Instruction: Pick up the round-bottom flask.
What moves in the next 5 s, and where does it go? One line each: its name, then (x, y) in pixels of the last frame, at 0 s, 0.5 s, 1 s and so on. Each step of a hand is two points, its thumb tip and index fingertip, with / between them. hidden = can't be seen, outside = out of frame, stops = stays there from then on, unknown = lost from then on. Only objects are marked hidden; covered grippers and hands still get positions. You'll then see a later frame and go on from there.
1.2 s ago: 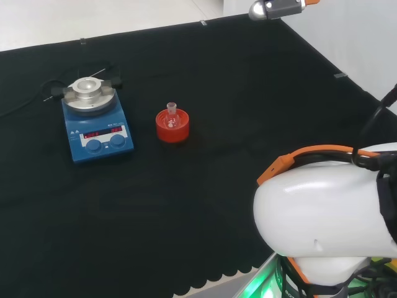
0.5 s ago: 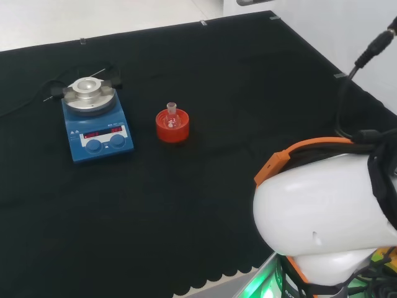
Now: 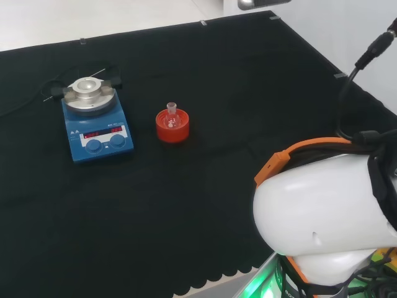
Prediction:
robot hand: outside outside (206, 30)/(219, 4) (211, 49)/(218, 19) (207, 68)/(214, 39) (204, 87)/(209, 60) (198, 94)/(203, 67) (192, 97)/(197, 72) (188, 100)/(191, 76) (183, 101)/(185, 77) (179, 104)/(180, 80)

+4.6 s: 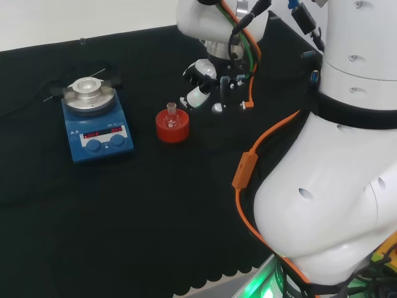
robot hand: (182, 101)/(184, 77) (179, 105)/(179, 81) (176, 109)/(175, 87) (174, 111)/(173, 91) (172, 113)/(172, 92) (171, 114)/(170, 94) (169, 115)/(168, 95) (169, 115)/(168, 97) (169, 116)/(168, 100) stops

